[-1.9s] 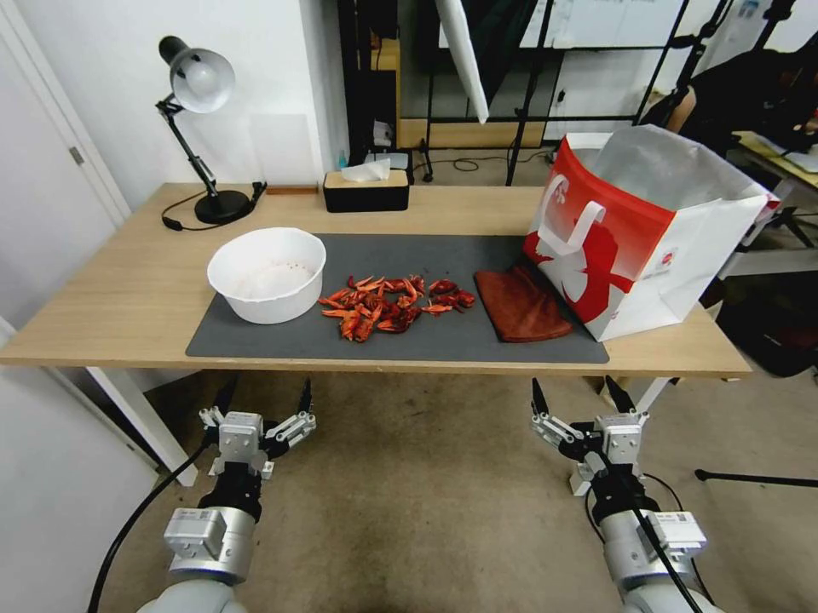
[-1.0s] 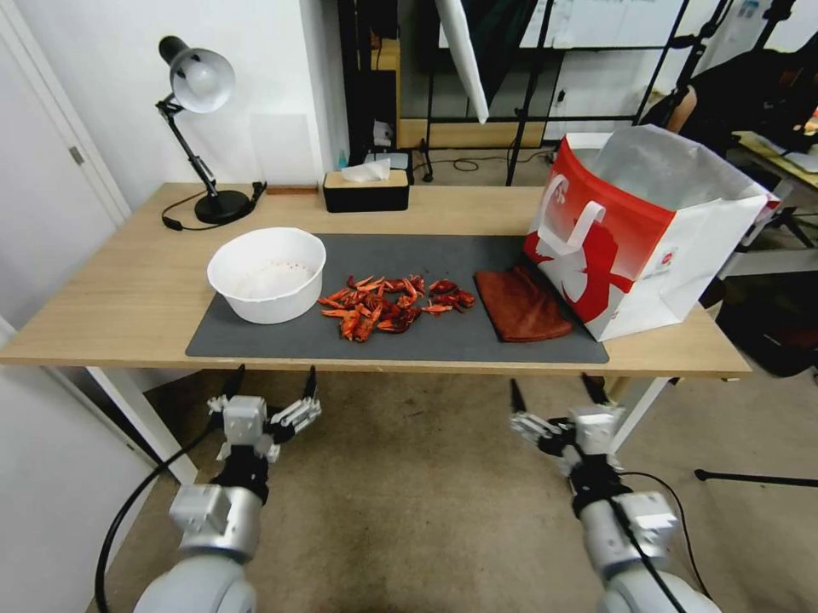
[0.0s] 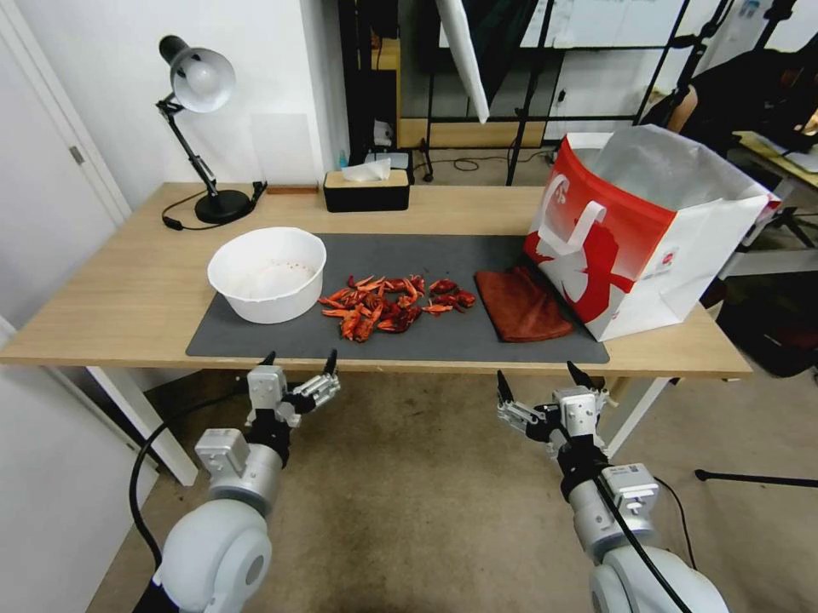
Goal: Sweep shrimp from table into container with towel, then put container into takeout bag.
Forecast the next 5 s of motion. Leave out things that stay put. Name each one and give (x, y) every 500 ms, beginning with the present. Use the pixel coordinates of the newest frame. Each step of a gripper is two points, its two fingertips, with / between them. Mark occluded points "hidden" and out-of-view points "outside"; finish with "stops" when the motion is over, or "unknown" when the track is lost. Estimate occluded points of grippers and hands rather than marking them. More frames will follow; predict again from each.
white plastic bowl: (267, 275) (267, 275) (267, 275) (267, 275) (267, 275) (267, 274) (268, 274) (268, 273) (271, 269) (274, 267) (291, 293)
robot's left gripper: (275, 356)/(333, 354) (210, 293)/(269, 289) (231, 227)/(280, 257) (259, 260)/(274, 315) (251, 270)/(256, 324) (260, 272)/(255, 324) (266, 273)/(248, 321) (267, 290)/(253, 319) (259, 309)/(258, 311) (251, 309)/(250, 309) (264, 342)/(263, 342)
robot's right gripper: (568, 364)/(500, 373) (571, 362)/(504, 369) (571, 364)/(504, 373) (560, 363)/(495, 373) (544, 362)/(481, 373) (545, 363)/(482, 374) (544, 366)/(481, 377) (545, 368)/(482, 379) (544, 368)/(482, 380) (538, 371)/(477, 383) (532, 371)/(471, 384)

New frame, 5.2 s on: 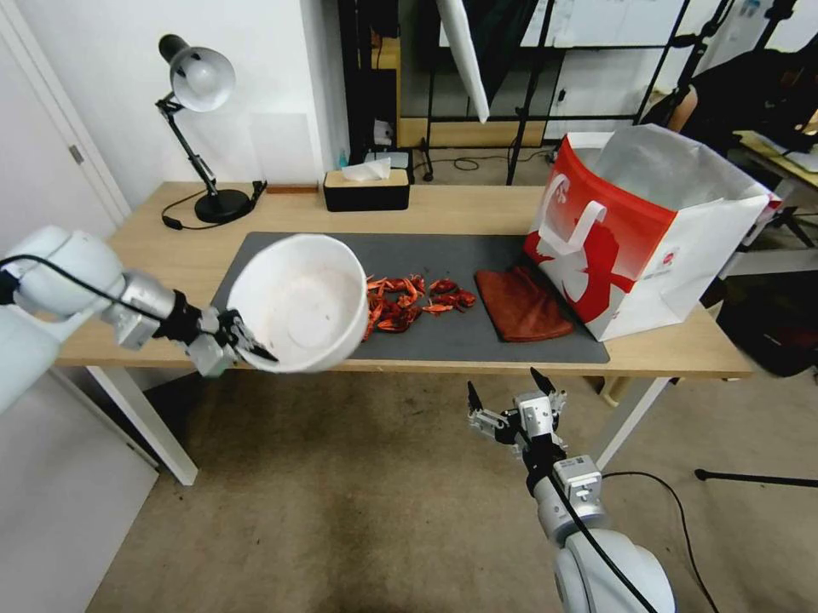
white plastic bowl: (298, 304) (338, 410) (345, 466) (354, 443) (365, 416) (365, 413) (363, 416) (367, 418) (369, 416) stops
dark red towel: (521, 305) (521, 305) (521, 305) (521, 305) (521, 305) (521, 305) (521, 305) (520, 304) (517, 301) (514, 298) (512, 286)
robot's left gripper: (271, 355)/(271, 356) (297, 461)/(297, 461) (295, 526)/(295, 526) (312, 479)/(312, 479) (329, 449)/(329, 449) (327, 442)/(327, 442) (326, 444)/(326, 444) (330, 447)/(330, 447) stops
robot's right gripper: (531, 370)/(471, 383) (534, 369)/(473, 383) (536, 370)/(475, 384) (546, 372)/(484, 384) (549, 369)/(487, 381) (540, 317)/(480, 326) (554, 294)/(498, 298) (551, 296)/(500, 295) (542, 303)/(497, 303) (528, 306)/(512, 306) (524, 305)/(521, 305)

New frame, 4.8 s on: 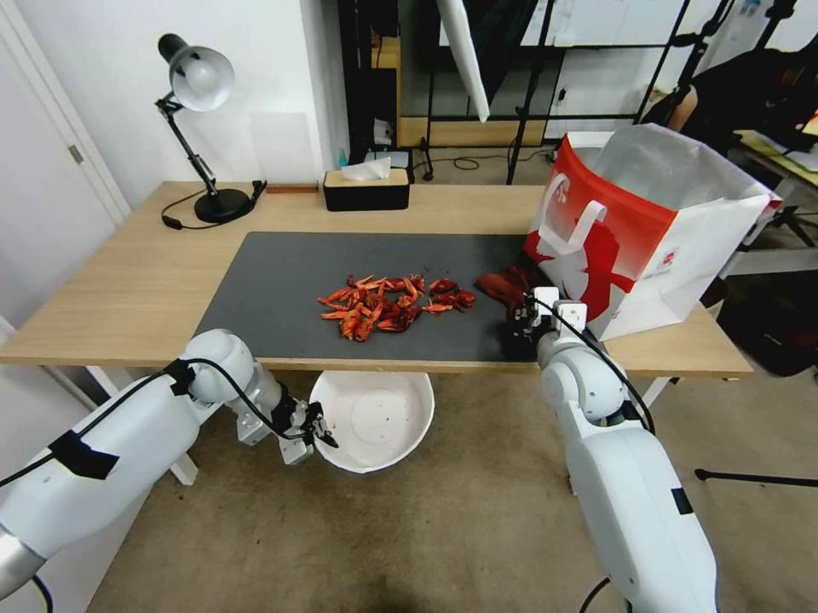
white plastic bowl: (372, 414) (373, 413) (378, 414) (390, 417) (403, 420) (403, 413) (402, 409) (400, 408) (395, 409) (392, 407) (389, 402)
dark red towel: (516, 296) (505, 270) (493, 257) (478, 265) (464, 273) (450, 288) (438, 302) (432, 313) (429, 321) (421, 330) (415, 340)
pile of red shrimp: (390, 305) (390, 305) (390, 305) (390, 305) (390, 305) (385, 307) (380, 310) (378, 315) (376, 318) (374, 320) (371, 325)
robot's left gripper: (334, 443)/(334, 444) (334, 445)/(334, 445) (336, 443)/(335, 444) (351, 443)/(351, 443) (365, 449)/(365, 449) (365, 442)/(365, 442) (362, 438)/(362, 439) (363, 440)/(363, 440) (355, 440)/(355, 440) (352, 436)/(352, 436) (350, 432)/(349, 432)
robot's right gripper: (523, 306)/(519, 306) (526, 299)/(523, 299) (516, 268)/(513, 268) (488, 258)/(485, 258) (478, 274)/(476, 275) (461, 296)/(459, 297) (449, 308)/(446, 310) (443, 319)/(440, 320) (443, 328)/(440, 329) (433, 339)/(430, 340) (426, 352)/(423, 353)

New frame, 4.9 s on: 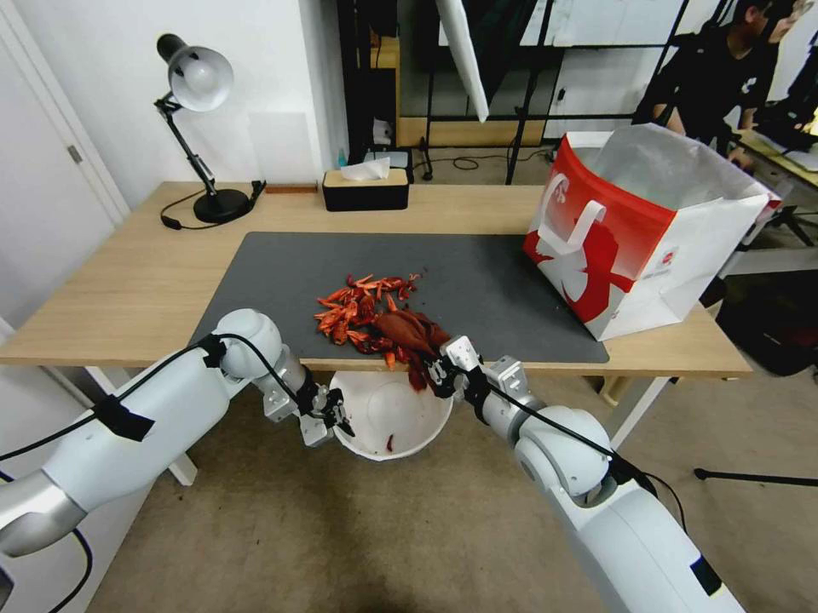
white plastic bowl: (390, 402) (387, 401) (382, 401) (381, 399) (380, 397) (380, 397) (373, 404) (363, 409) (358, 410) (354, 410) (349, 409)
dark red towel: (415, 338) (413, 349) (405, 361) (401, 370) (397, 379) (397, 384) (397, 346) (436, 265) (438, 254) (427, 260) (399, 268)
pile of red shrimp: (372, 324) (368, 329) (366, 336) (364, 339) (362, 342) (362, 345) (360, 346) (357, 347) stops
robot's left gripper: (350, 433)/(350, 433) (349, 432)/(349, 432) (348, 432)/(348, 432) (347, 432)/(347, 432) (342, 430)/(342, 430) (343, 430)/(343, 431) (337, 436)/(337, 436) (325, 442)/(325, 442) (319, 439)/(319, 439) (314, 438)/(313, 439) (309, 439)/(309, 439)
robot's right gripper: (426, 348)/(424, 350) (423, 361)/(420, 363) (415, 376)/(413, 378) (408, 384)/(405, 386) (409, 394)/(406, 396) (410, 398)/(407, 401) (413, 359)/(410, 362) (450, 268)/(447, 269) (461, 252)/(458, 253) (444, 263)/(441, 264) (411, 269)/(409, 270)

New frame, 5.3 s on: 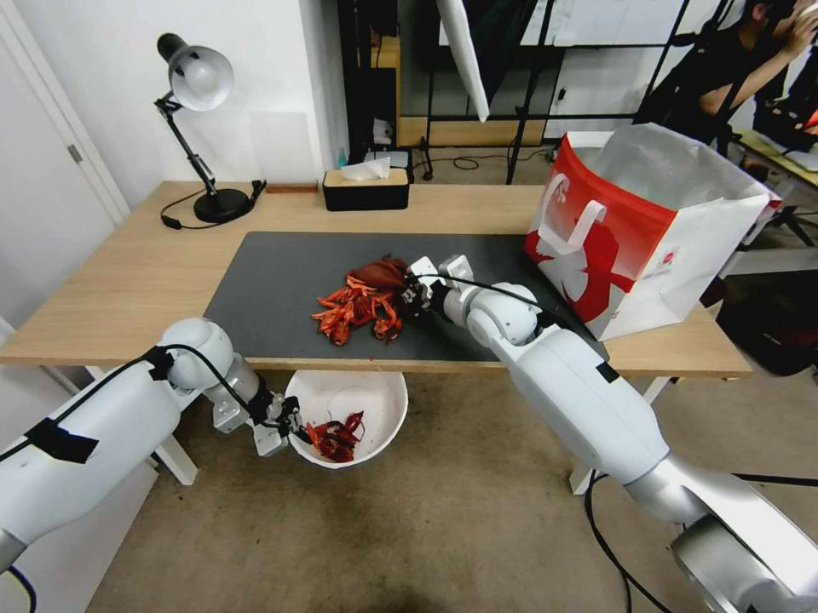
dark red towel: (385, 278) (386, 293) (382, 307) (377, 320) (374, 332) (374, 340) (371, 351) (366, 363) (358, 365) (336, 287) (342, 241)
pile of red shrimp: (350, 351) (348, 356) (344, 364) (340, 373) (337, 385) (338, 395) stops
robot's right gripper: (400, 286)/(398, 288) (398, 302)/(396, 304) (389, 315)/(387, 317) (384, 328)/(382, 329) (387, 342)/(385, 344) (389, 349)/(387, 351) (383, 365)/(380, 367) (379, 379)/(377, 381) (370, 382)/(368, 384) (357, 283)/(355, 284) (356, 236)/(354, 238)

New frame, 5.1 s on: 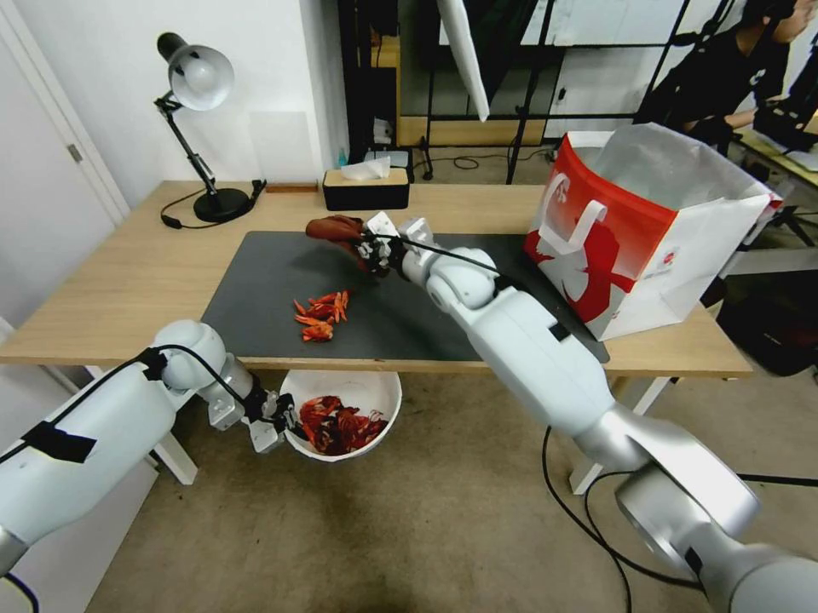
dark red towel: (343, 235) (331, 260) (324, 281) (327, 295) (332, 305) (337, 314) (340, 325) (341, 337) (334, 354) (325, 370) (323, 375)
robot's right gripper: (355, 236)/(353, 238) (341, 260)/(340, 262) (340, 282)/(339, 284) (342, 293)/(341, 295) (347, 305)/(345, 308) (349, 313)/(348, 315) (349, 324)/(348, 326) (351, 337)/(350, 339) (342, 354)/(341, 357) (335, 370)/(334, 373) (338, 374)/(337, 377)

